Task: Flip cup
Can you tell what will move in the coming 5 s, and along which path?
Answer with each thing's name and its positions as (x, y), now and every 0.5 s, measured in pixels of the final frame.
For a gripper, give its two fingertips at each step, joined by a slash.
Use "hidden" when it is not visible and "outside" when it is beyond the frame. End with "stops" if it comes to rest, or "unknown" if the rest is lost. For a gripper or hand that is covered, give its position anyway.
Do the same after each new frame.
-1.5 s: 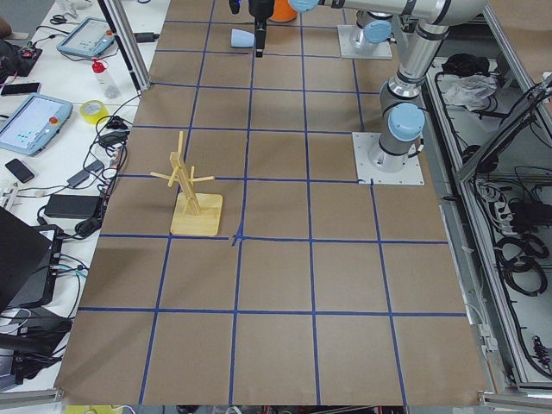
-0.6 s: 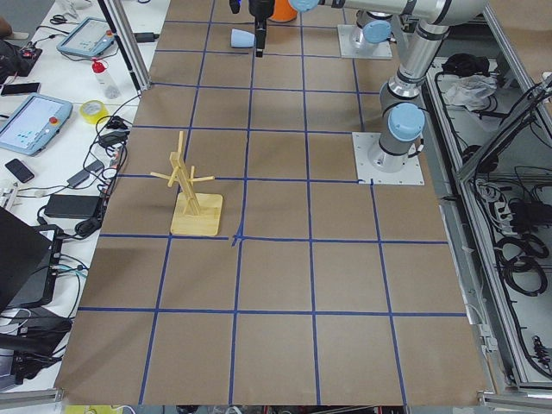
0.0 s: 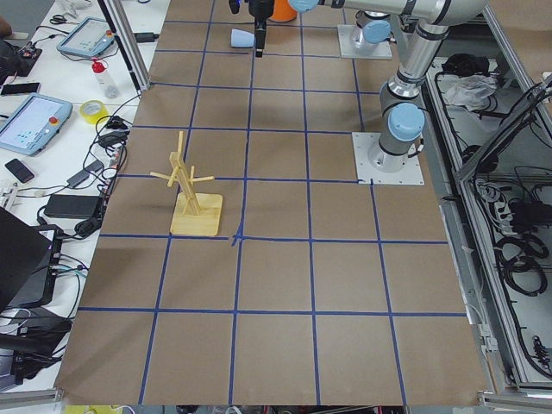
robot's right gripper: (250, 3)/outside (237, 19)/(239, 8) (235, 32)/(238, 22) (237, 43)/(239, 33) (236, 48)/(238, 37) (236, 50)/(238, 40) (237, 50)/(239, 41) (238, 49)/(239, 45) (241, 48)/(241, 45) (239, 45)/(239, 41) (243, 53)/(241, 50)

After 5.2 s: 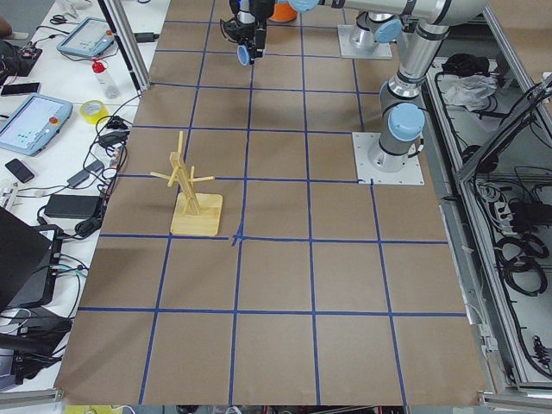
light blue cup: (246, 54) (248, 61) (250, 67) (250, 74) (250, 80) (249, 87) (250, 89) (251, 92) (252, 94) stops
robot's right gripper: (248, 62)/(245, 59) (252, 73)/(248, 70) (254, 76)/(249, 74) (256, 82)/(250, 81) (257, 90)/(251, 89) (253, 95)/(248, 95) (254, 100)/(248, 100) (254, 101)/(249, 101) (255, 102)/(249, 102) (255, 103)/(249, 103) (260, 102)/(241, 100)

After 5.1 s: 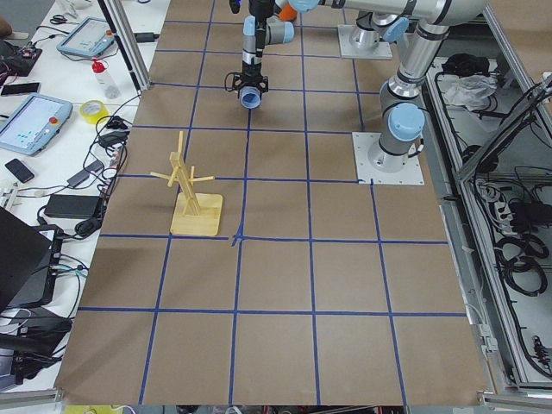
robot's left gripper: (259, 58)/(259, 41) (259, 58)/(259, 42) (259, 58)/(259, 42) (259, 58)/(259, 41) (258, 59)/(258, 42) (247, 75)/(248, 58) (235, 93)/(237, 75) (239, 98)/(239, 78) (237, 101)/(237, 79) (242, 105)/(241, 84) (244, 97)/(242, 82)
robot's right gripper: (260, 101)/(241, 100) (258, 99)/(239, 97) (256, 94)/(236, 91) (258, 81)/(238, 79) (258, 58)/(239, 56) (261, 28)/(242, 24) (271, 6)/outside outside outside stops

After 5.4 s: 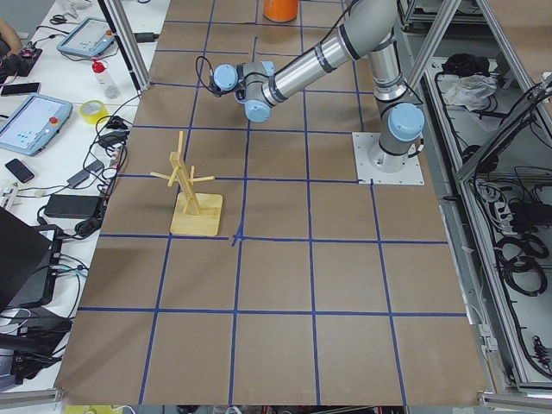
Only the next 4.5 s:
light blue cup: hidden (229, 85) (219, 99) (207, 116) (207, 124) (209, 132) (210, 139) stops
robot's left gripper: (243, 89)/(242, 84) (231, 79)/(230, 77) (210, 89)/(210, 88) (204, 113)/(204, 112) (204, 127)/(204, 126) (205, 130)/(205, 129) (206, 132)/(206, 128) (205, 126)/(206, 110) (228, 83)/(230, 67) (249, 60)/(251, 43)

